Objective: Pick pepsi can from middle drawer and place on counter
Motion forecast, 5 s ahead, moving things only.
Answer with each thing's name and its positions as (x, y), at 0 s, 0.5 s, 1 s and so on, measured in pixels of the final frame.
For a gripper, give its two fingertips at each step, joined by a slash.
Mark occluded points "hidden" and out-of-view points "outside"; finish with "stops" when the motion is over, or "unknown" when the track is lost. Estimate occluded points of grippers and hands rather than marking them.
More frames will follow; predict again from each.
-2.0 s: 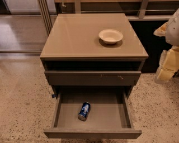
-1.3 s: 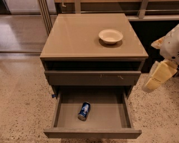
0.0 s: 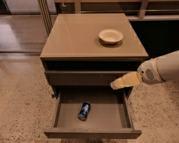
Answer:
robot gripper: (112, 86)/(143, 70) (104, 91)/(134, 80) (91, 100)/(119, 95) (90, 99)/(118, 95) (89, 99)/(116, 94) (83, 104)/(109, 101) (81, 104)/(107, 102) (78, 105)/(103, 102) (67, 106)/(92, 104) stops

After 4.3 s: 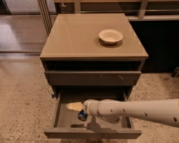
blue pepsi can: (84, 111) (84, 111) (84, 111) (84, 111) (84, 111) (84, 111) (84, 111) (83, 112) (79, 113) stops
robot gripper: (67, 106)/(91, 104) (67, 107)/(91, 105) (67, 108)/(90, 106) (67, 110)/(89, 108) (67, 110)/(88, 109) (68, 110)/(88, 110) (69, 110)/(88, 110) (70, 109)/(86, 111) (74, 109)/(83, 111) stops

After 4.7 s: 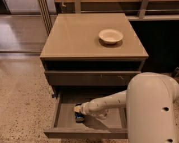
blue pepsi can: (79, 113) (80, 113) (80, 112) (80, 112) (82, 111) (91, 111) (94, 108) (94, 104) (93, 90) (92, 75) (90, 65)
robot gripper: (75, 109)/(83, 111) (75, 109)/(83, 111) (75, 109)/(83, 110) (75, 109)/(83, 110) (79, 109)/(85, 108) (88, 109)/(94, 107) (92, 106)/(97, 103) (91, 102)/(96, 99) (90, 88)/(95, 84) (88, 73)/(93, 68) (86, 63)/(92, 57)

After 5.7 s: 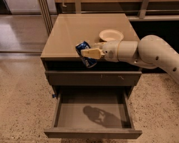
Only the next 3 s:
blue pepsi can: (86, 54) (79, 47) (74, 42) (72, 39) (72, 38) (73, 39) (72, 43)
robot gripper: (82, 53)/(88, 47) (75, 44)/(82, 40) (70, 38)/(77, 36) (68, 35)/(75, 33) (68, 34)/(75, 33) (67, 35)/(79, 33) (64, 36)/(88, 34)

